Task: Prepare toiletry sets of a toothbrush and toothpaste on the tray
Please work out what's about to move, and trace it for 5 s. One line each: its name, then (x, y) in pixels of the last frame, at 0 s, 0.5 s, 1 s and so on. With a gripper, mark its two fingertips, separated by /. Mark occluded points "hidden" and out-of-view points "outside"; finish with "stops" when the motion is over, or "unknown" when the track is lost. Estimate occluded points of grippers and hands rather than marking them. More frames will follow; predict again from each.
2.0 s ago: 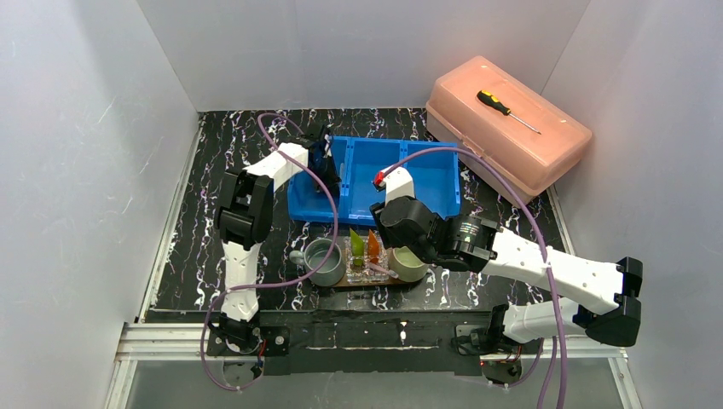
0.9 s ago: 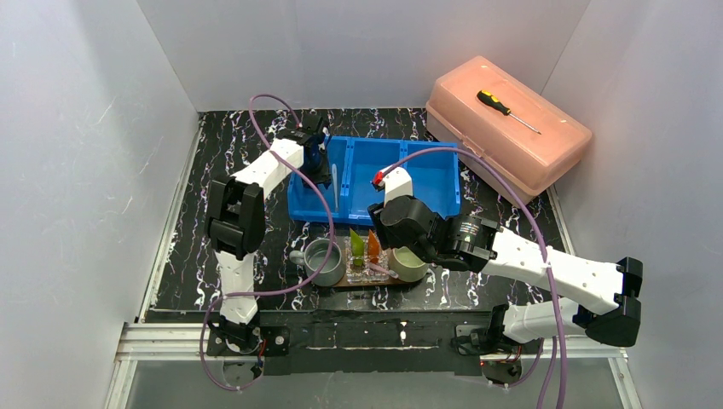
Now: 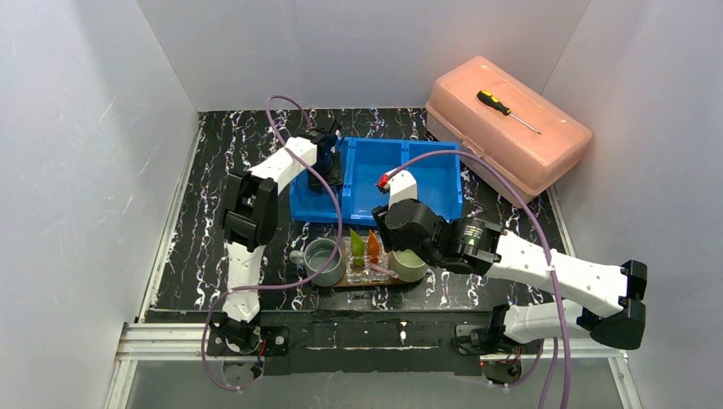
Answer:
white toothbrush: (338, 188) (340, 188) (341, 188) (341, 188) (337, 187) (333, 186) (329, 186) (325, 173) (322, 158) (320, 150) (315, 138)
robot's left gripper: (325, 192)/(337, 191) (326, 196)/(340, 194) (329, 195)/(344, 193) (326, 197)/(344, 195) (329, 198)/(337, 197) (330, 200)/(331, 200) (329, 203)/(329, 203) (329, 194)/(329, 194) (327, 176)/(327, 176) (326, 164)/(326, 164) (326, 159)/(326, 159)
robot's right gripper: (379, 229)/(399, 220) (380, 230)/(399, 220) (379, 230)/(398, 221) (378, 231)/(397, 222) (375, 232)/(394, 222) (374, 233)/(393, 224) (376, 234)/(394, 225) (377, 233)/(395, 224) (375, 232)/(394, 223) (359, 226)/(381, 214) (339, 209)/(361, 201)

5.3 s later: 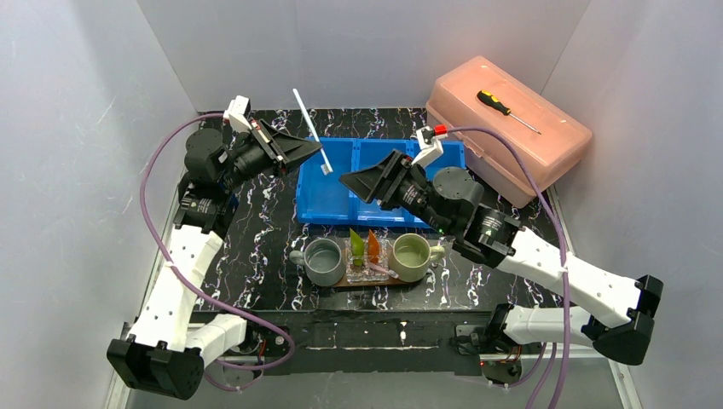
white toothbrush: (312, 131) (309, 131) (307, 131) (307, 134) (307, 134) (306, 133) (306, 132) (316, 137) (329, 159) (336, 174) (339, 176)
robot's left gripper: (320, 146)/(320, 146) (317, 144)/(317, 144) (316, 144)/(316, 144) (316, 147)/(316, 147) (316, 147)/(316, 147) (316, 147)/(316, 147) (318, 158)/(318, 149) (317, 171)/(322, 158) (314, 169)/(321, 156) (314, 173)/(323, 158) (314, 176)/(323, 162)
robot's right gripper: (342, 175)/(356, 179) (327, 168)/(337, 174) (322, 165)/(330, 171) (323, 161)/(329, 165) (322, 161)/(327, 164) (320, 161)/(322, 162) (321, 164)/(322, 164) (342, 169)/(343, 169) (355, 190)/(356, 189) (358, 192)/(360, 191) (361, 192)/(362, 191)

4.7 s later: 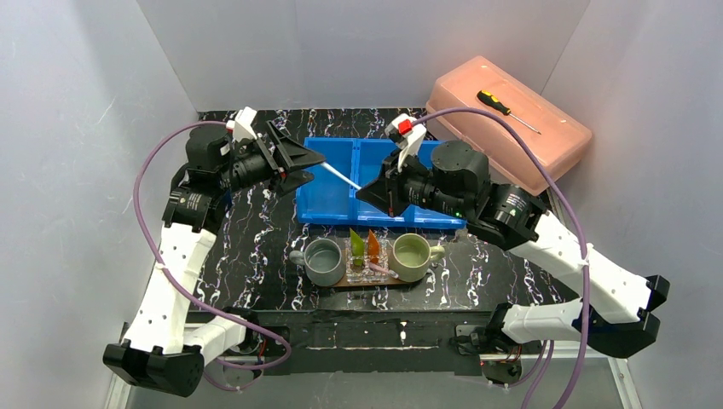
white toothbrush: (339, 174) (340, 177) (339, 177) (338, 180) (336, 185) (333, 192) (340, 197) (362, 220) (379, 254) (361, 267) hidden
robot's left gripper: (313, 174)/(323, 159) (314, 176)/(323, 163) (315, 181)/(324, 168) (316, 185)/(324, 173) (315, 191)/(324, 179) (315, 198)/(323, 186) (313, 205)/(322, 194) (309, 195)/(320, 183) (293, 195)/(311, 185) (274, 210)/(299, 202) (266, 222)/(295, 217)
robot's right gripper: (359, 191)/(360, 190) (362, 190)/(363, 189) (363, 184)/(364, 183) (363, 181)/(364, 180) (362, 178)/(363, 177) (361, 176)/(363, 175) (364, 174)/(365, 173) (373, 192)/(374, 192) (393, 212)/(394, 211) (398, 231)/(399, 230) (357, 259)/(358, 258)

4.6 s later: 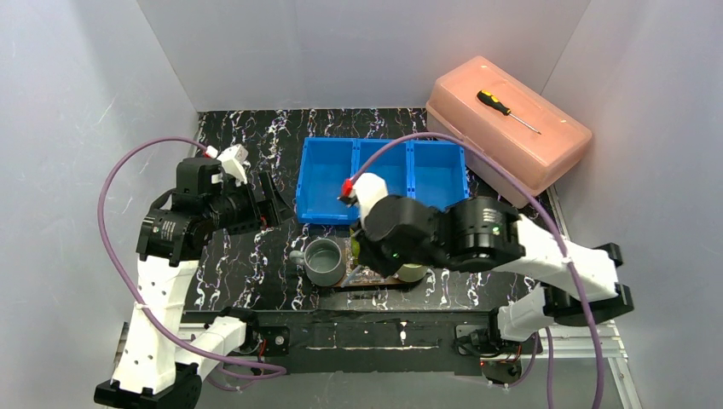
robot's left gripper: (266, 219)/(294, 214) (266, 230)/(296, 225) (268, 233)/(298, 230) (270, 235)/(301, 233) stops
robot's right gripper: (362, 256)/(364, 255) (356, 260)/(358, 259) (348, 263)/(349, 262) (348, 261)/(350, 260) (352, 260)/(353, 259) (354, 258)/(355, 257) (355, 258)/(356, 257) (357, 257)/(358, 257) (354, 258)/(360, 254) (353, 258)/(362, 253) (351, 254)/(366, 245)

